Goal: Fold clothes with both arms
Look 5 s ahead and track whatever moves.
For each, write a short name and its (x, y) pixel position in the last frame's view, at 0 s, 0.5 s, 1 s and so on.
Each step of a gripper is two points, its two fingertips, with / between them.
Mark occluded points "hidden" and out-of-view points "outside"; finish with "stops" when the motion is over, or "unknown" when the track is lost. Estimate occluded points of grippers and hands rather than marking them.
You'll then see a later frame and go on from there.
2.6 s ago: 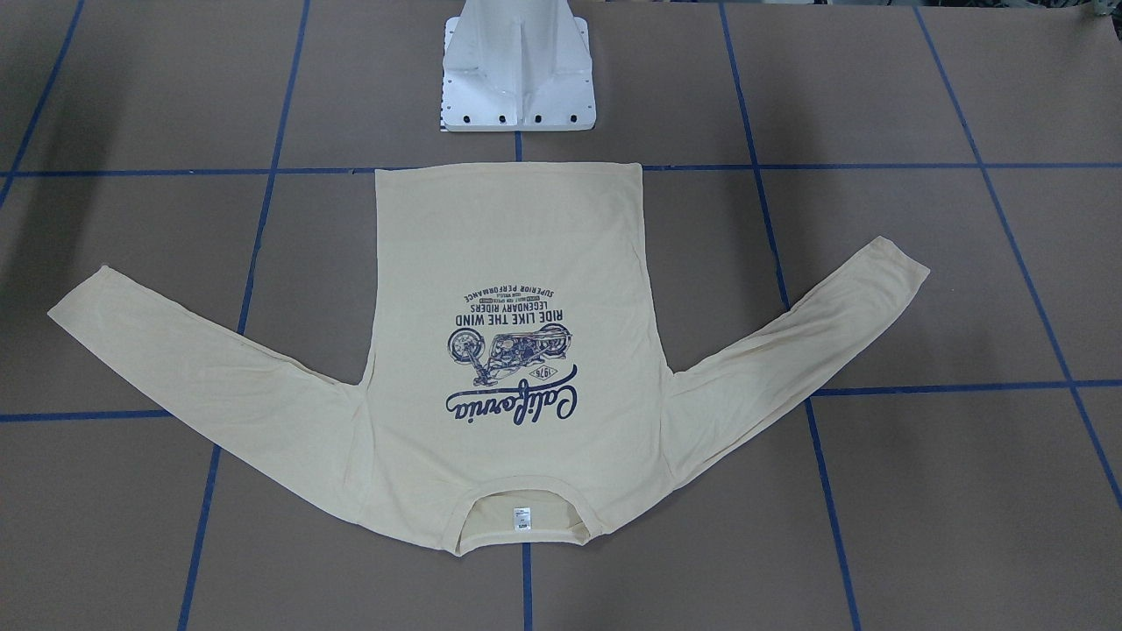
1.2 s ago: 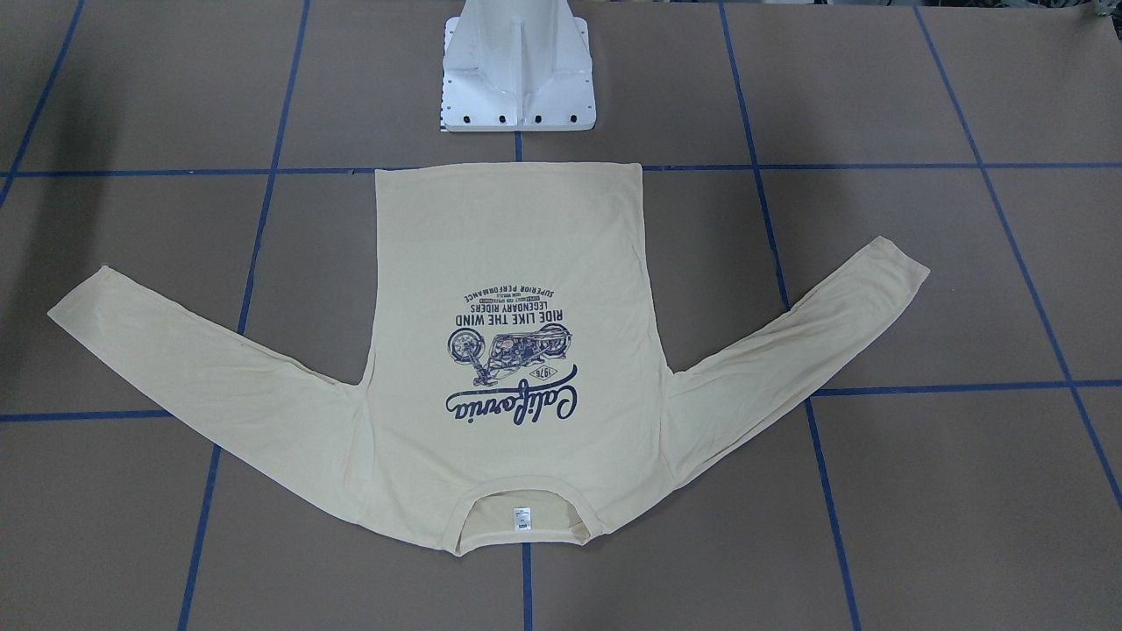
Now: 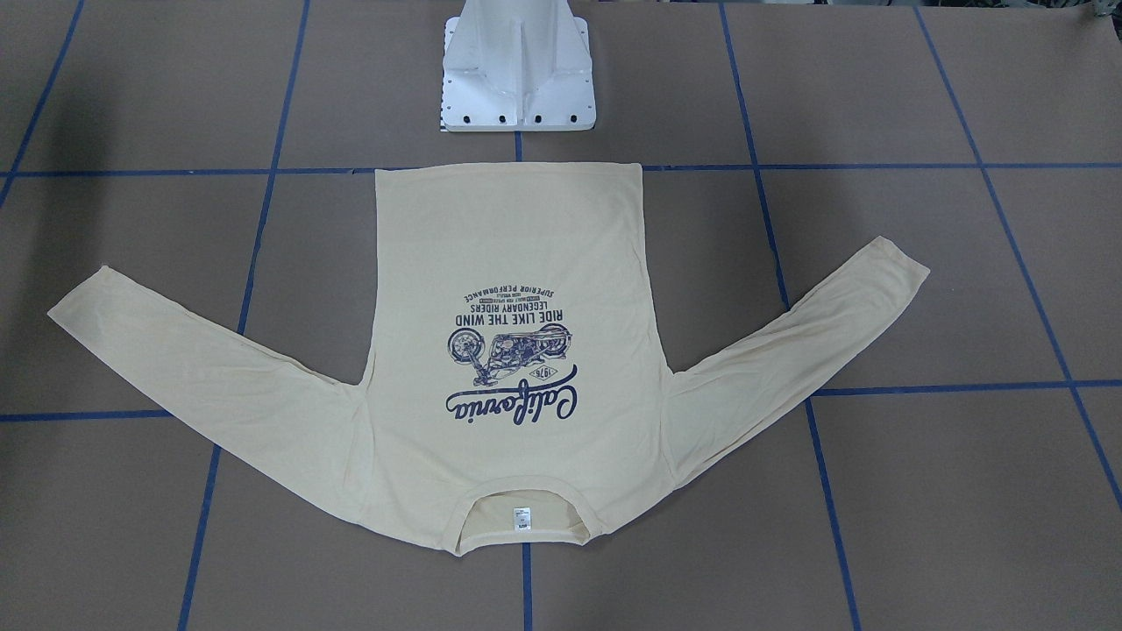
robot's right gripper: outside outside (72, 287)/(9, 300) (79, 301)/(31, 309) (82, 308)/(42, 314) (82, 311)/(45, 317) (82, 313)/(50, 318) (77, 315)/(60, 317) (76, 313)/(74, 314) (82, 306)/(80, 306) (137, 315)/(135, 316)

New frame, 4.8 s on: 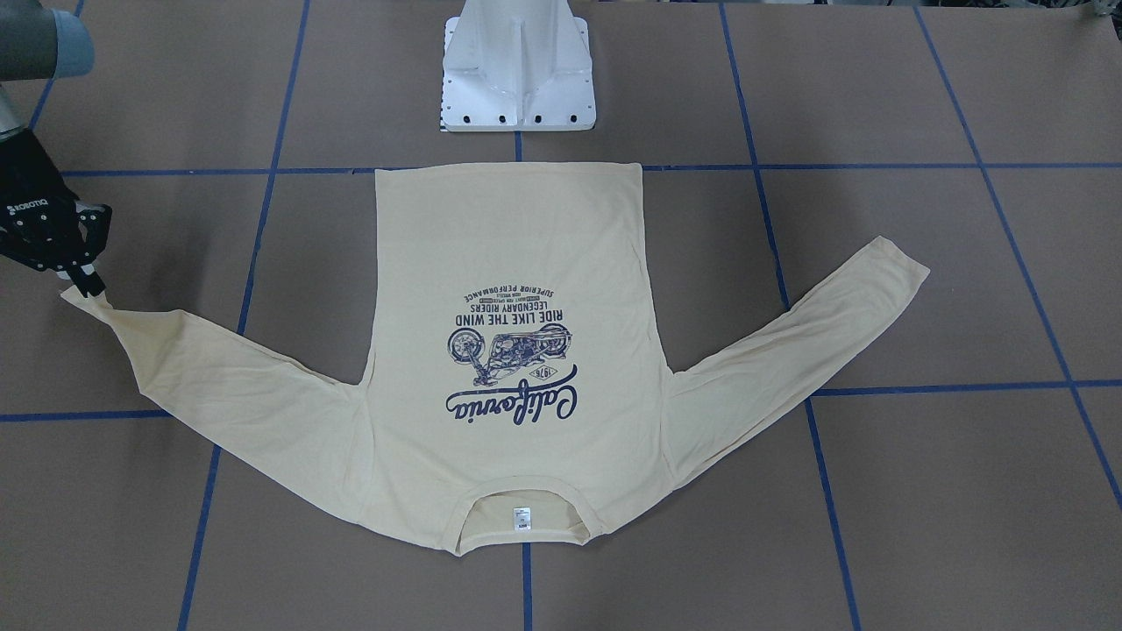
cream long-sleeve printed shirt: (510, 361) (526, 363) (540, 364) (545, 362) stops
robot's left gripper: outside outside outside outside outside outside outside outside/(1114, 227) (1078, 270)/(1004, 248) (995, 282)/(936, 267) (971, 285)/(922, 273)
robot's right gripper: (98, 299)/(96, 299) (225, 343)/(223, 344) (437, 386)/(435, 386) (581, 400)/(578, 400) (636, 387)/(634, 387) (704, 369)/(657, 360) (702, 361)/(623, 348) (535, 357)/(450, 354) (252, 301)/(158, 313) (48, 262)/outside outside

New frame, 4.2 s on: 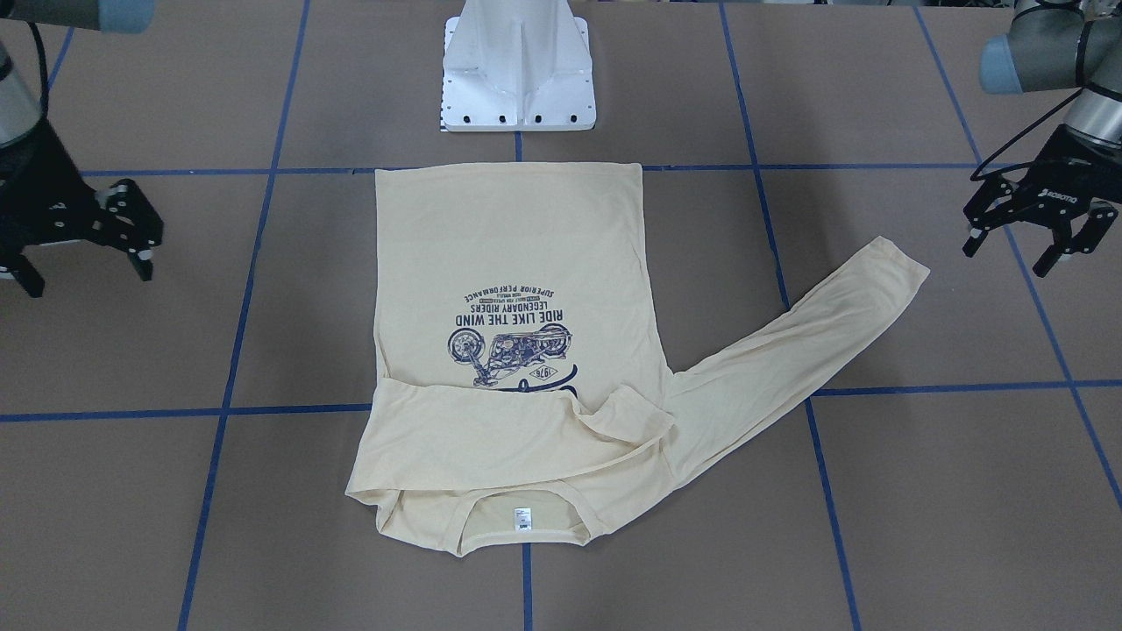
cream long-sleeve printed shirt: (550, 359) (550, 359) (550, 359) (550, 359) (550, 359) (550, 359) (550, 359) (548, 359) (538, 360) (524, 361) (521, 361)
robot's left gripper: (1037, 275)/(971, 256) (980, 284)/(927, 271) (958, 283)/(915, 273) (943, 281)/(908, 272) (929, 279)/(901, 271) (913, 275)/(912, 274) (908, 264)/(907, 264) (873, 257)/(872, 257) (756, 275)/(755, 274) (631, 293)/(629, 292) (492, 336)/(490, 336)
robot's right gripper: (155, 282)/(57, 297) outside outside outside outside outside outside outside outside stops

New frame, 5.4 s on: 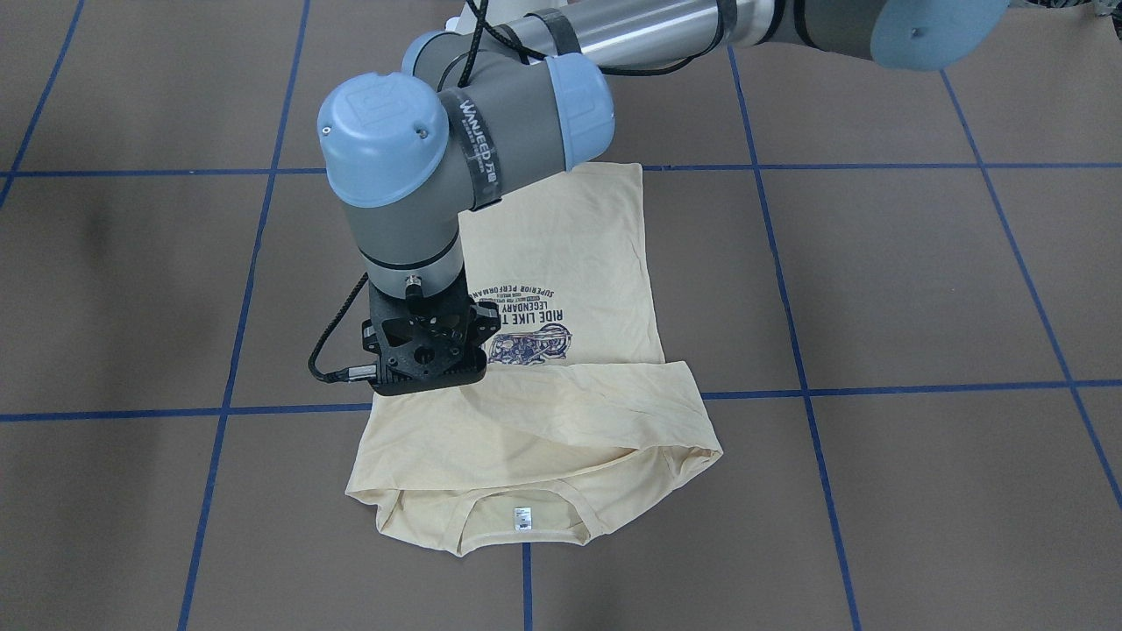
robot's left gripper: (432, 375)/(430, 376) (406, 373)/(365, 382) (423, 355)/(343, 358) (559, 309)/(487, 297) (698, 243)/(633, 226) (704, 206)/(648, 195) (671, 172)/(629, 166) (644, 167)/(618, 163) (638, 170)/(619, 167) (633, 170)/(633, 170) (633, 168)/(633, 168)
robot's right gripper: outside outside (4, 250)/outside (180, 218)/(103, 230) (324, 179)/(259, 184) (359, 164)/(298, 167) (360, 164)/(298, 167) (360, 165)/(299, 168) (361, 165)/(300, 168) (361, 165)/(300, 168) (369, 172)/(308, 175)

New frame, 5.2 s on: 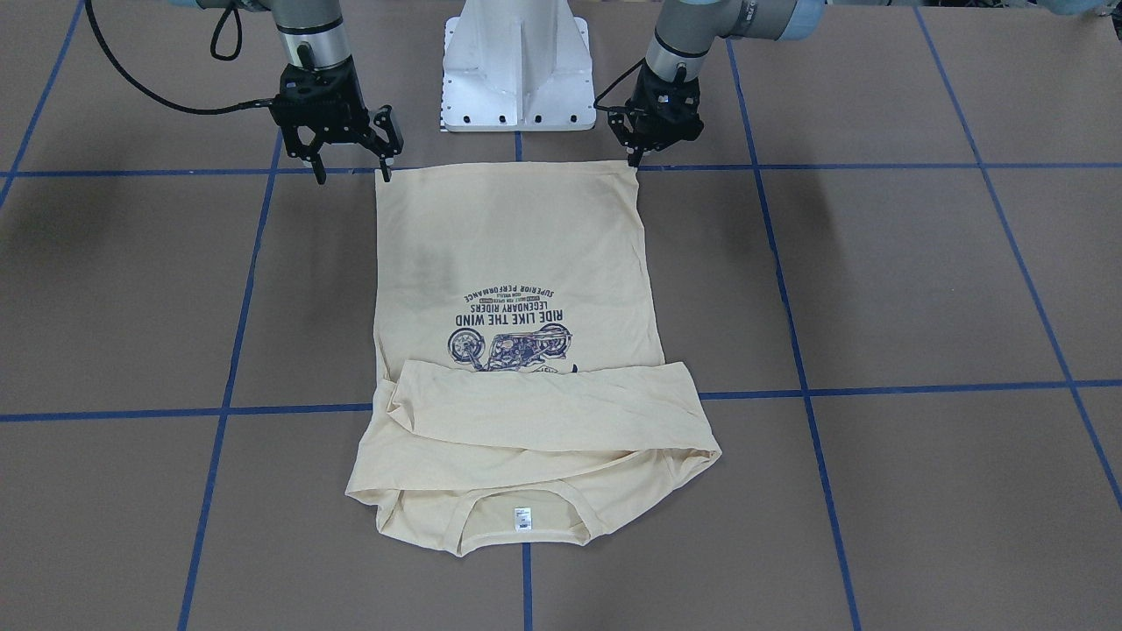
cream long-sleeve printed shirt: (519, 361) (519, 361) (519, 361) (519, 361) (519, 361) (519, 361) (519, 360) (516, 336) (511, 288) (506, 239) (507, 261)
robot's left gripper: (632, 165)/(632, 165) (630, 161)/(630, 161) (631, 160)/(630, 160) (631, 160)/(631, 160) (632, 159)/(632, 159) (633, 158)/(632, 158) (632, 157)/(632, 157) (631, 152)/(631, 152) (635, 84)/(635, 83) (634, 31)/(634, 30) (624, 94)/(624, 94)
robot's right gripper: (384, 182)/(325, 184) (407, 186)/(359, 186) (400, 183)/(370, 183) (389, 183)/(365, 183) (393, 180)/(371, 180) (392, 179)/(372, 180) (387, 180)/(378, 180) (386, 172)/(386, 172) (371, 97)/(370, 97) (350, 23)/(349, 23) (373, 93)/(372, 93)

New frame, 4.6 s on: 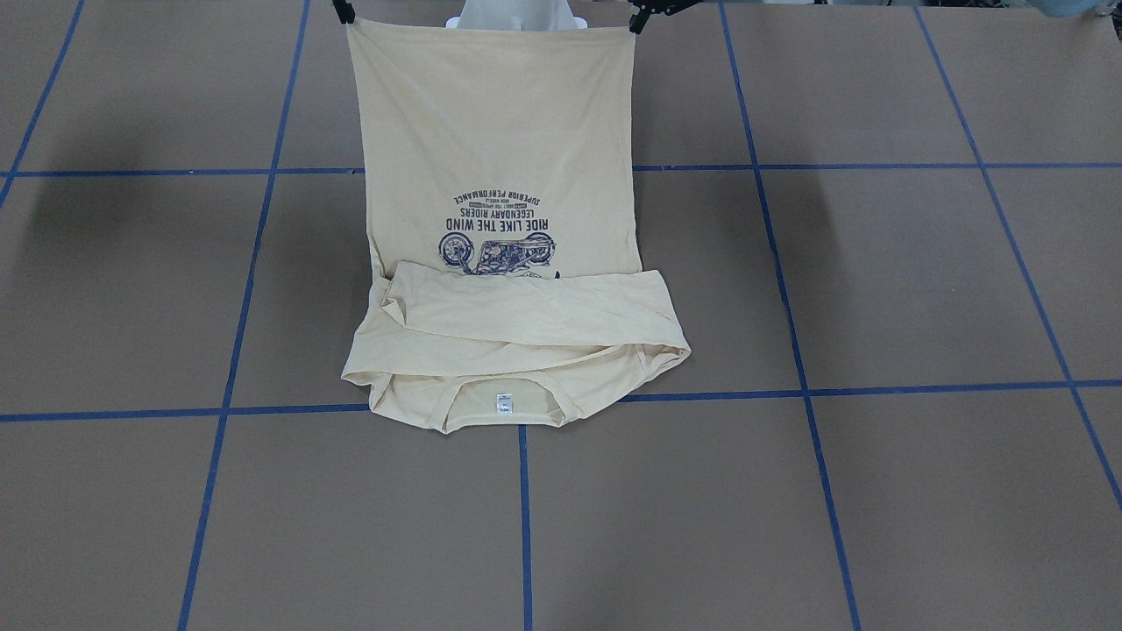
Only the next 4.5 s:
cream long-sleeve printed shirt: (505, 228) (508, 271) (511, 303) (513, 316) (513, 325) stops
robot's left gripper: (634, 32)/(633, 32) (624, 119)/(624, 119) (658, 186)/(658, 186) (664, 230)/(664, 230) (665, 285)/(664, 285) (664, 348)/(664, 348) (666, 376)/(666, 376) (675, 385)/(675, 385) (694, 374)/(648, 371) (694, 289)/(636, 279)
robot's right gripper: (350, 25)/(348, 26) (379, 115)/(378, 115) (363, 193)/(362, 193) (352, 256)/(352, 256) (350, 302)/(349, 302) (365, 362)/(364, 362) (349, 385)/(348, 385) (339, 391)/(338, 391) (352, 391)/(309, 387) (352, 373)/(280, 372)

